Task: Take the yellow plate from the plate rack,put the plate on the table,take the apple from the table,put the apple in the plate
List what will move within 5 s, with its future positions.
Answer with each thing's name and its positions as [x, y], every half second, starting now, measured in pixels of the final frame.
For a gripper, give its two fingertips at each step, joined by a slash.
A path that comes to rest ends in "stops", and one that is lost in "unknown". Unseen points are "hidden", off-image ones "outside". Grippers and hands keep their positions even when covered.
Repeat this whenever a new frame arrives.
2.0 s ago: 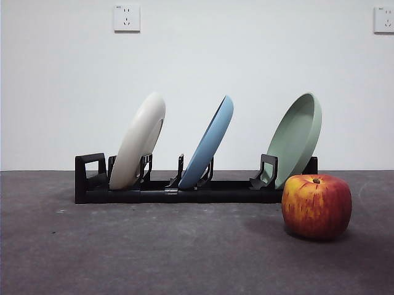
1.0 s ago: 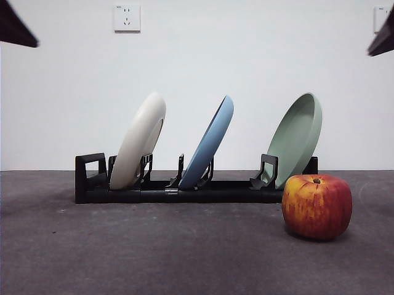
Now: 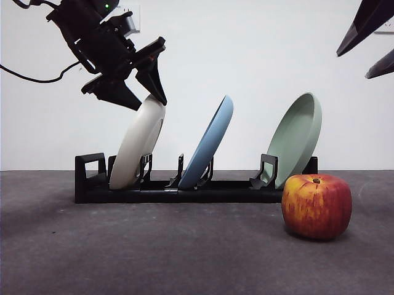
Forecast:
pale cream plate: [138, 141] [140, 118] [109, 4] [121, 110] [149, 201] [155, 225] [156, 229] stops
red and yellow apple: [317, 206] [317, 206] [317, 206] [317, 206] [317, 206] [317, 206] [317, 206] [318, 207] [316, 201] [272, 160] [175, 140]
left gripper: [140, 110]/[166, 104] [156, 78]/[165, 82] outside [171, 101]/[176, 107] [196, 199]/[203, 207] [207, 234]/[215, 243] outside outside outside outside outside
right gripper: [337, 56]/[366, 77] [337, 56]/[366, 77] [338, 56]/[366, 77] [337, 56]/[365, 77] [338, 56]/[366, 77] [328, 50]/[365, 71] [300, 53]/[358, 69] [278, 185]/[336, 176] [284, 218]/[344, 195] [238, 170]/[300, 154] [139, 151]/[203, 141]

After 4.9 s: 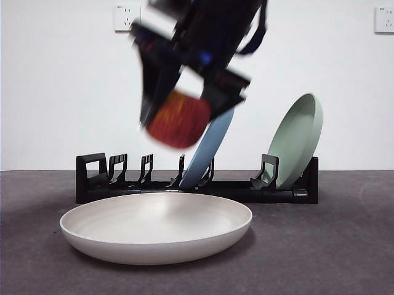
red and yellow apple: [178, 119] [165, 204] stops
left gripper: outside outside outside outside outside [83, 46]/[88, 43] [56, 51]/[60, 47] [12, 79]/[16, 73] outside outside outside
right gripper: [142, 128]/[206, 122] [129, 222]/[194, 199] [127, 222]/[195, 207] [124, 166]/[189, 166] [166, 67]/[219, 82] [294, 10]/[314, 29] [361, 28]/[365, 35] [385, 62]/[387, 68] [389, 70]/[391, 76] stops

